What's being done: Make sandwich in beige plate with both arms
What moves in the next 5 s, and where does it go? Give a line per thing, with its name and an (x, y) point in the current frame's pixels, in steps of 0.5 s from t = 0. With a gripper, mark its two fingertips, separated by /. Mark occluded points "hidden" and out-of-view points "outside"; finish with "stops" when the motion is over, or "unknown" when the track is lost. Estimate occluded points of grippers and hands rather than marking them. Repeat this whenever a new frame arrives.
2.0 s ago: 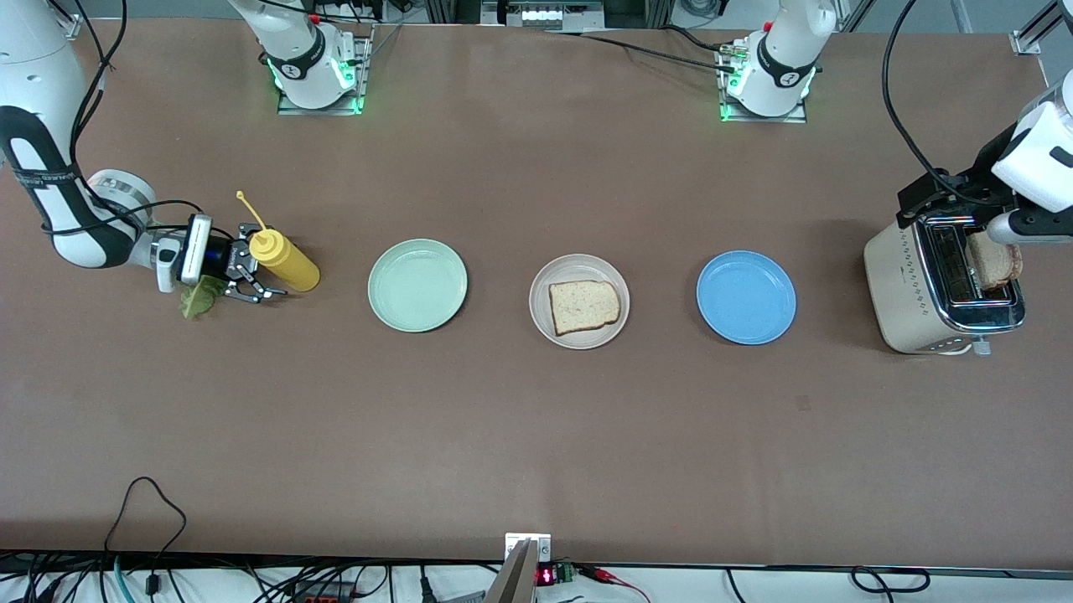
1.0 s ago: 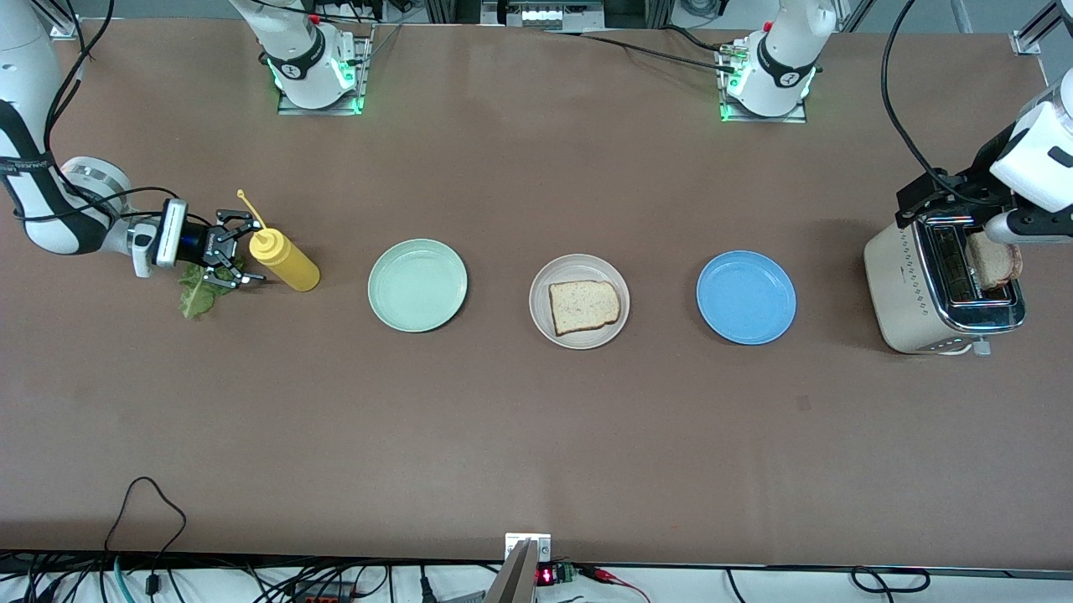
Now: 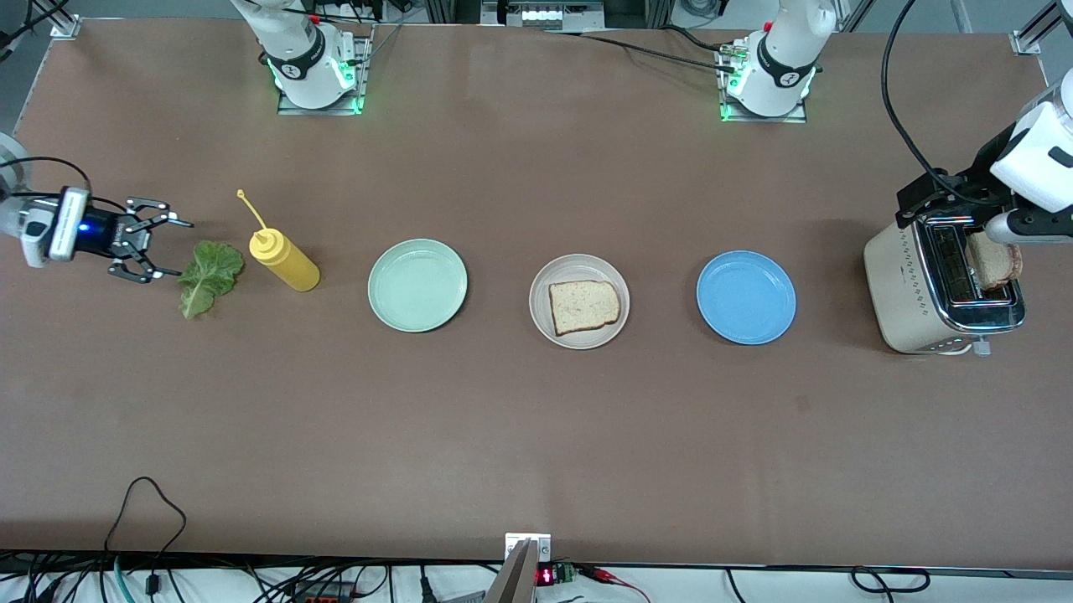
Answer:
robot's right gripper: (181, 272)/(192, 228) (128, 274)/(141, 229) (82, 264)/(101, 224) (80, 249)/(112, 231) (87, 259)/(133, 257) (112, 269)/(158, 279) (152, 275)/(193, 287) (162, 280)/(201, 292) (165, 284)/(204, 297) (176, 288)/(204, 297) (189, 293)/(192, 294)

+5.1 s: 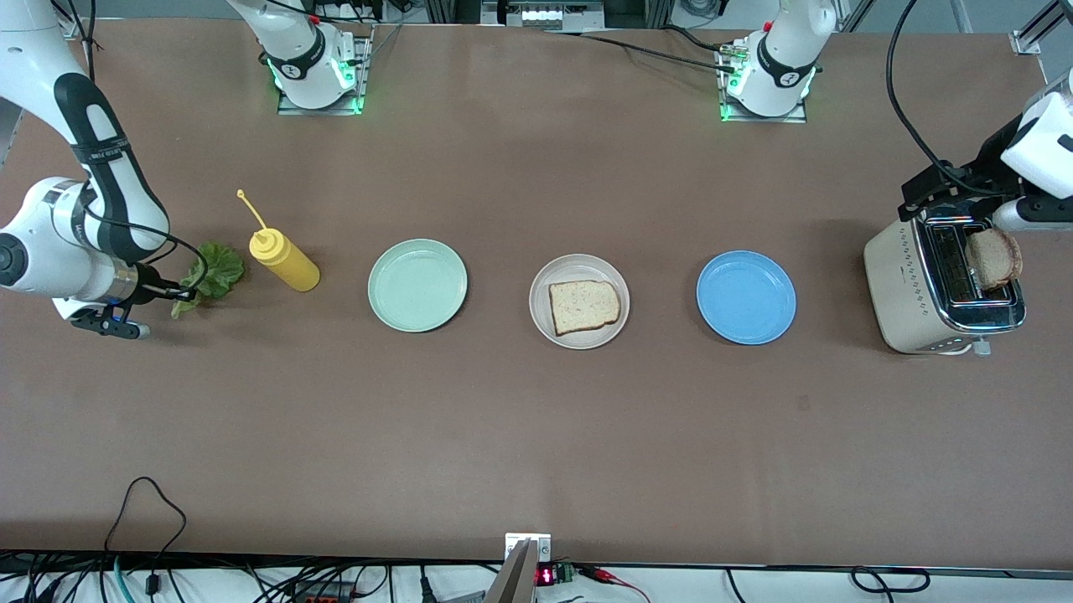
green lettuce leaf: (211, 275) (185, 265) (116, 212) (131, 204) (196, 218) (312, 255) (426, 291) (499, 305) (552, 308) (575, 304) (579, 304)
robot's left gripper: (904, 214)/(971, 214) (906, 217)/(974, 216) (908, 216)/(977, 215) (909, 216)/(978, 215) (908, 216)/(977, 215) (903, 214)/(972, 214) (904, 214)/(972, 213) (902, 200)/(970, 199) (904, 197)/(972, 196) (922, 199)/(989, 196) (926, 205)/(993, 201)
robot's right gripper: (186, 294)/(189, 295) (157, 282)/(159, 282) (84, 233)/(87, 234) (63, 208)/(66, 209) (165, 230)/(168, 232) (274, 257)/(276, 259) (390, 293)/(391, 296) (463, 303)/(464, 306) (519, 302)/(519, 305) (547, 293)/(547, 296) (552, 293)/(552, 296)

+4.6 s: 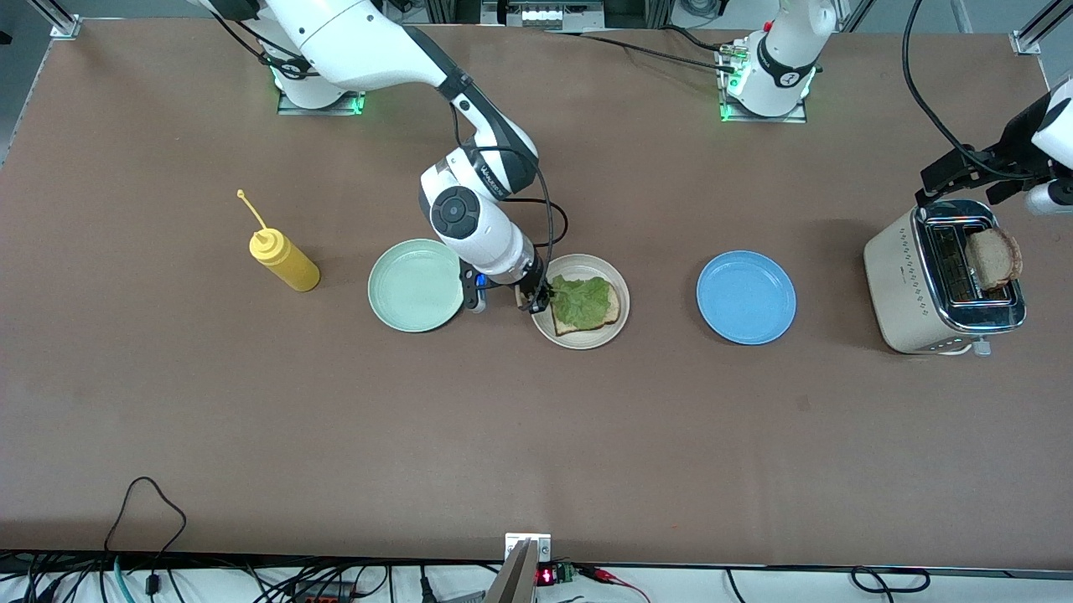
slice of bread: (991, 261) (991, 261) (991, 261) (991, 261) (991, 261) (991, 261) (991, 261) (995, 253) (1005, 231) (996, 213) (854, 220)
robot's left gripper: (921, 200)/(989, 196) (932, 209)/(999, 204) (934, 212)/(1000, 207) (921, 227)/(984, 221) (997, 237)/(1052, 223) (999, 251)/(1044, 241) (987, 250)/(1027, 245) (1004, 245)/(1012, 244) (1029, 232)/(1034, 232) (1044, 190)/(1049, 190) (880, 202)/(885, 204)
robot's right gripper: (547, 293)/(548, 296) (554, 293)/(555, 296) (555, 282)/(560, 308) (537, 283)/(547, 325) (449, 289)/(473, 330) (306, 256)/(344, 290) (151, 229)/(199, 249) (39, 184)/(95, 194) outside/(53, 182) (7, 187)/(74, 195) (44, 201)/(108, 206)

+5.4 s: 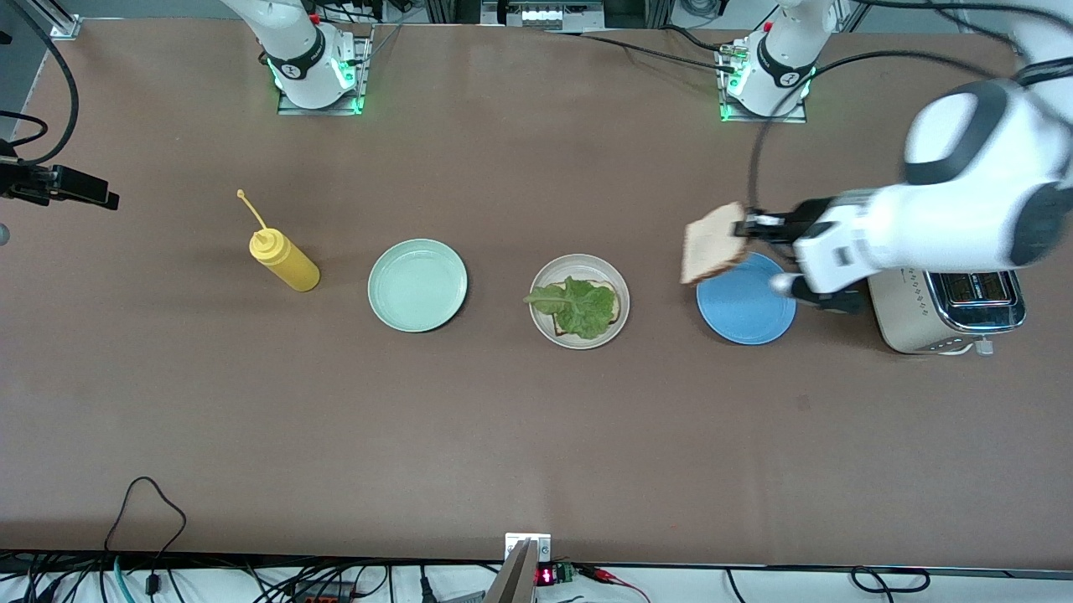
slice of bread: (714, 243) (616, 270) (559, 282) (567, 285) (571, 288) (576, 292) (580, 295) (583, 296) stops
robot's left gripper: (730, 228)/(734, 229) (628, 260)/(632, 261) (572, 270)/(576, 270) (580, 274)/(584, 275) (590, 279)/(593, 280) (599, 285)/(602, 285) (605, 290)/(608, 290) (612, 294)/(618, 295) (608, 300)/(632, 304) (632, 309)/(656, 313) (682, 298)/(711, 305)
robot's right gripper: (50, 199)/(114, 203) (50, 190)/(114, 195) (49, 193)/(114, 197) (70, 195)/(135, 199) (78, 197)/(143, 200) (73, 198)/(138, 202) (63, 197)/(127, 203) (54, 196)/(118, 203) (47, 194)/(111, 202) stops

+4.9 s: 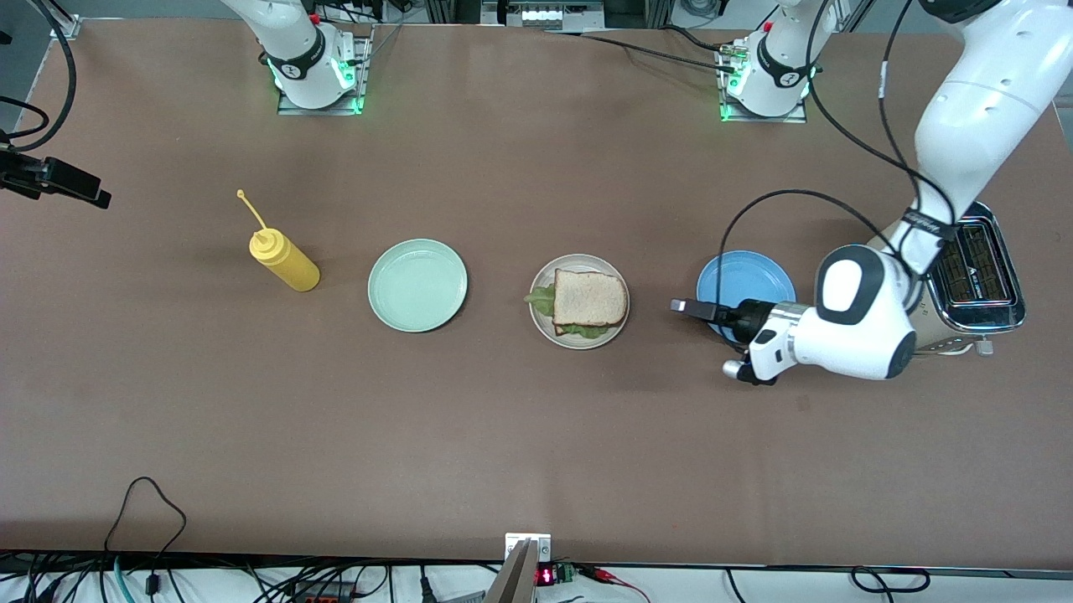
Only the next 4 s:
robot's left gripper: (672, 300)/(700, 307) (739, 295)/(778, 306) (800, 308)/(850, 321) (892, 323)/(955, 323) (957, 266)/(1029, 262) (932, 248)/(1001, 245) (922, 214)/(990, 211) (919, 199)/(987, 197) (917, 193)/(985, 190)

